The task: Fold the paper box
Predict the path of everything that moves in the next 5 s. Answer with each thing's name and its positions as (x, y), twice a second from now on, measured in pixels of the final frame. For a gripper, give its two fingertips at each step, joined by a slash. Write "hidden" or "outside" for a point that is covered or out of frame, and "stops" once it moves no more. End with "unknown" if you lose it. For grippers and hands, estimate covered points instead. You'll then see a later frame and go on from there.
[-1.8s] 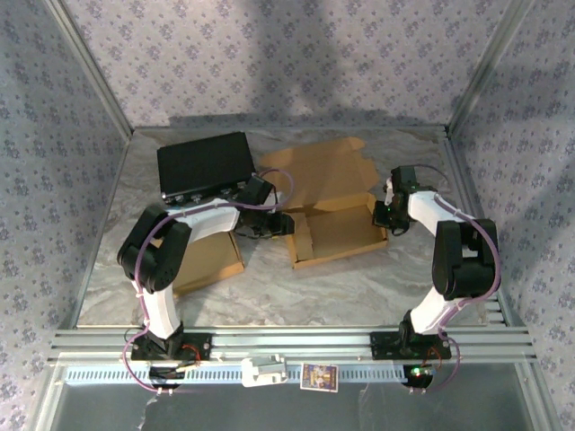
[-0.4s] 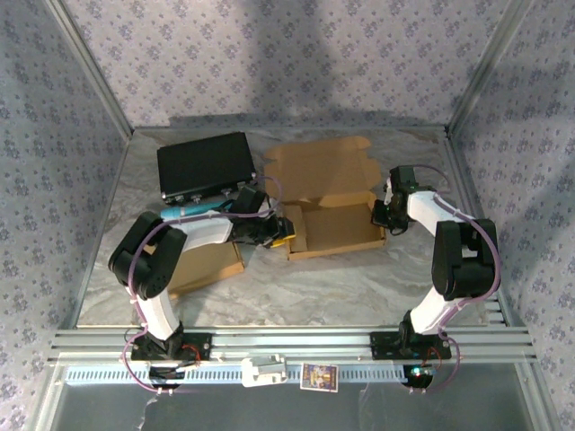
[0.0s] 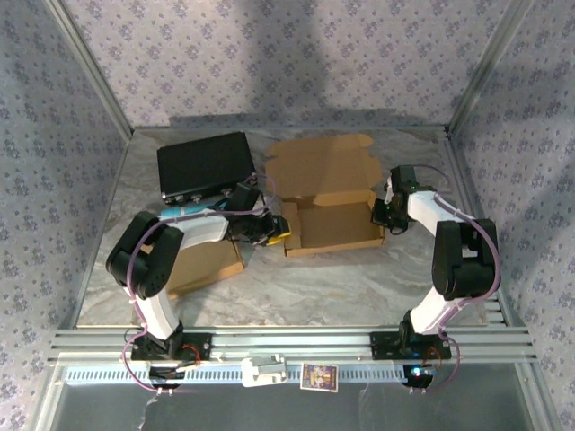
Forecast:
robot's left gripper: (282, 238)/(289, 233) (278, 226)/(288, 219) (279, 215)/(286, 209) (285, 214)/(291, 209) (287, 222)/(292, 217) (287, 225)/(294, 222) (288, 227)/(293, 225) (289, 226)/(290, 226) (287, 228)/(288, 228) stops

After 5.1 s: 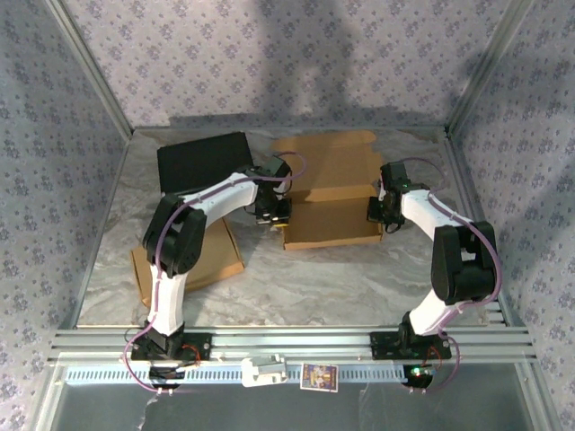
robot's left gripper: (284, 225)/(284, 225) (283, 225)/(283, 225) (279, 220)/(290, 219) (278, 212)/(288, 208) (279, 224)/(287, 223) (276, 231)/(281, 231) (276, 229)/(277, 229) (273, 229)/(287, 229) (267, 224)/(284, 224) (248, 187)/(264, 184) (264, 172)/(277, 167)
robot's right gripper: (375, 217)/(376, 217) (374, 217)/(376, 217) (372, 217)/(374, 217) (372, 217)/(373, 217) (372, 217)/(373, 217) (371, 216)/(373, 216) (369, 213)/(371, 213) (369, 216)/(370, 216) (370, 218)/(372, 218) (371, 227)/(372, 227) (378, 230)/(379, 231)

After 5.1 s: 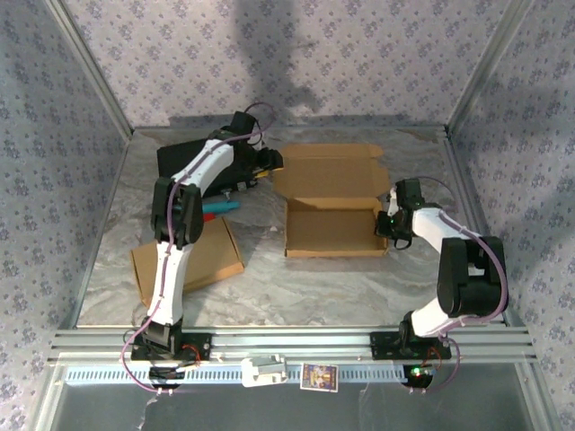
brown cardboard box: (333, 199) (333, 198) (333, 198) (330, 191) (329, 194) (324, 202) (319, 211) (319, 211) (317, 211) (315, 212) (317, 195)
robot's left gripper: (268, 173)/(280, 168) (274, 172)/(283, 169) (282, 171)/(284, 171) (281, 157)/(281, 157) (279, 165)/(279, 165) (280, 169)/(280, 169) (280, 168)/(280, 169) (280, 169)/(280, 169) (279, 168)/(279, 168) (280, 168)/(280, 168) (279, 149)/(279, 150)
robot's right gripper: (379, 231)/(380, 231) (378, 230)/(379, 231) (378, 231)/(379, 231) (373, 226)/(374, 226) (371, 223)/(376, 224) (375, 196)/(389, 201) (373, 184)/(384, 189) (377, 191)/(387, 196) (372, 188)/(378, 191) (370, 191)/(370, 191) (372, 172)/(373, 172)

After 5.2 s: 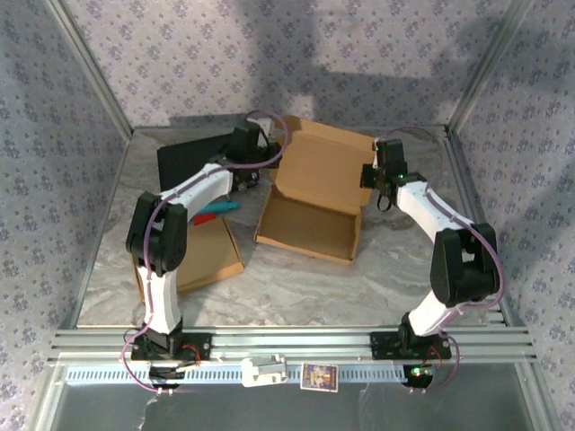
brown cardboard box: (317, 189) (320, 178) (326, 176) (325, 178) (325, 181) (324, 179) stops
robot's left gripper: (278, 151)/(278, 151) (276, 142)/(277, 142) (279, 150)/(281, 150) (278, 153)/(284, 154) (279, 166)/(286, 168) (280, 160)/(289, 160) (282, 160)/(290, 159) (283, 156)/(290, 156) (282, 150)/(288, 149) (280, 154)/(286, 152) (283, 161)/(289, 159)
robot's right gripper: (371, 172)/(372, 172) (373, 161)/(373, 161) (372, 155)/(372, 155) (370, 157)/(372, 158) (371, 167)/(371, 167) (371, 165)/(371, 165) (371, 166)/(372, 166) (373, 165)/(374, 165) (373, 161)/(373, 161) (371, 161)/(371, 161) (371, 165)/(371, 165)

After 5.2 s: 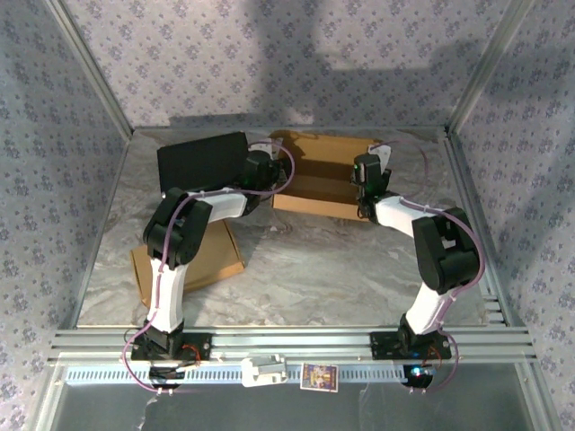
brown cardboard box: (323, 176) (328, 186) (330, 190) (330, 190) (331, 192) (332, 196) (329, 205) (327, 215) stops
robot's left gripper: (283, 163)/(289, 162) (286, 175)/(292, 174) (287, 178)/(293, 177) (287, 178)/(293, 177) (287, 180)/(293, 180) (287, 182)/(293, 182) (282, 201)/(292, 200) (278, 224)/(291, 223) (278, 223)/(293, 222) (277, 221)/(293, 218) (268, 219)/(282, 213)
robot's right gripper: (371, 165)/(371, 165) (365, 173)/(378, 179) (363, 186)/(377, 198) (354, 165)/(367, 180) (362, 141)/(364, 161) (358, 164)/(358, 167) (357, 179)/(357, 180) (353, 185)/(353, 186) (355, 191)/(355, 192) (354, 192)/(354, 193) (359, 193)/(359, 194)

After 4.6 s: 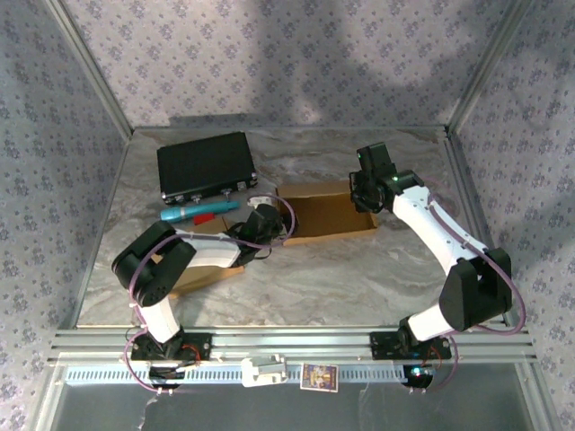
brown cardboard box: (327, 212) (329, 211) (332, 209) (333, 208) (330, 208) (327, 207) (328, 211) (328, 213) (325, 212) (319, 207) (316, 202)
robot's left gripper: (277, 221)/(293, 218) (268, 219)/(281, 212) (249, 203)/(261, 192) (272, 194)/(282, 182) (280, 216)/(291, 207) (282, 218)/(290, 212) (279, 216)/(287, 212) (279, 215)/(286, 212) (278, 212)/(281, 210) (271, 208)/(273, 207) (268, 206)/(269, 205)
robot's right gripper: (354, 192)/(354, 193) (359, 193)/(359, 194) (360, 196)/(360, 197) (360, 209)/(360, 210) (358, 213)/(358, 214) (359, 203)/(368, 219) (377, 184)/(397, 194) (366, 205)/(378, 211) (365, 197)/(381, 210) (355, 202)/(367, 216) (353, 192)/(365, 207)

